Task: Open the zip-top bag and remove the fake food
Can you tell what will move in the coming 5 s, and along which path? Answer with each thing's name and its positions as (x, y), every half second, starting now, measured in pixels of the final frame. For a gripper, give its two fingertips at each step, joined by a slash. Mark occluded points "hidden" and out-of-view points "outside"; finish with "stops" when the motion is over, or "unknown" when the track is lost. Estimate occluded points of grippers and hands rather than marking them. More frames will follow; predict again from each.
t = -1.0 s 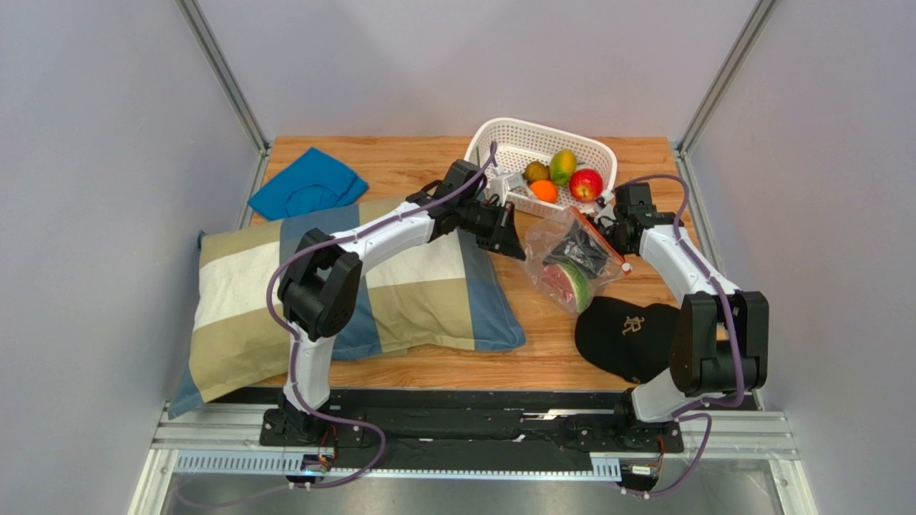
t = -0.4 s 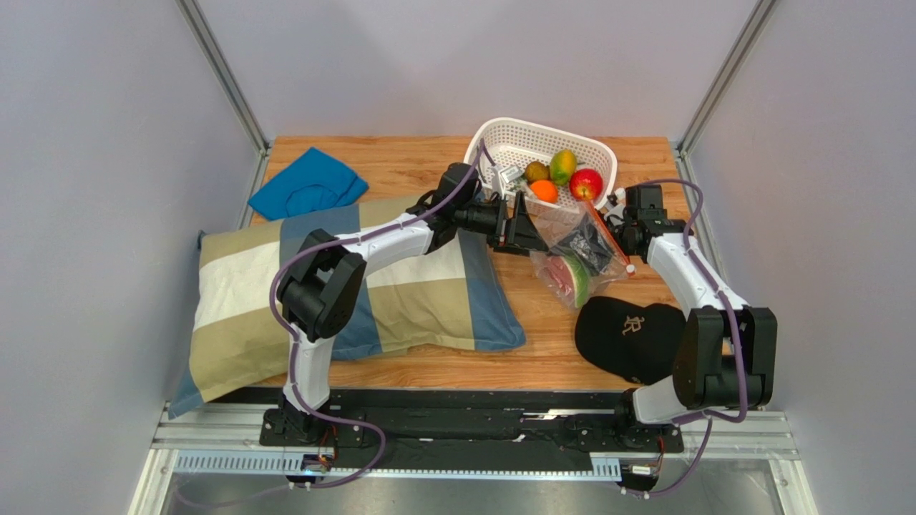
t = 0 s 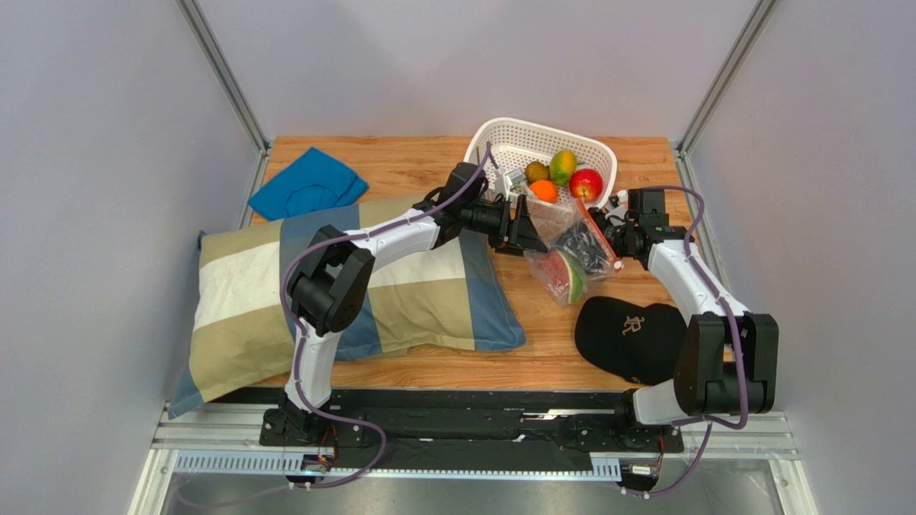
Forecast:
clear zip-top bag with orange zipper: (571, 250) (565, 240) (558, 228) (566, 240) (570, 244) (572, 245) (566, 243) (563, 247) (557, 249) (552, 259) (560, 270)
fake watermelon slice: (565, 276) (570, 263) (571, 244) (561, 259) (555, 265) (551, 266) (544, 269) (549, 266) (559, 256) (584, 215) (590, 137)
robot's left gripper: (534, 255)/(546, 251) (524, 248)/(524, 248) (510, 262)/(510, 262) (518, 242)/(531, 244) (501, 239)/(512, 235) (535, 243)/(537, 242) (535, 241)/(535, 241) (531, 244)/(531, 244) (511, 239)/(511, 239) (508, 252)/(508, 252) (513, 269)/(513, 269)
robot's right gripper: (545, 247)/(552, 260) (562, 230)/(572, 242) (563, 206)/(572, 217) (552, 228)/(559, 240) (551, 231)/(558, 242) (546, 231)/(551, 244) (537, 236)/(548, 256) (547, 245)/(556, 255) (557, 242)/(567, 252) (587, 205)/(596, 215) (590, 123)/(598, 133)

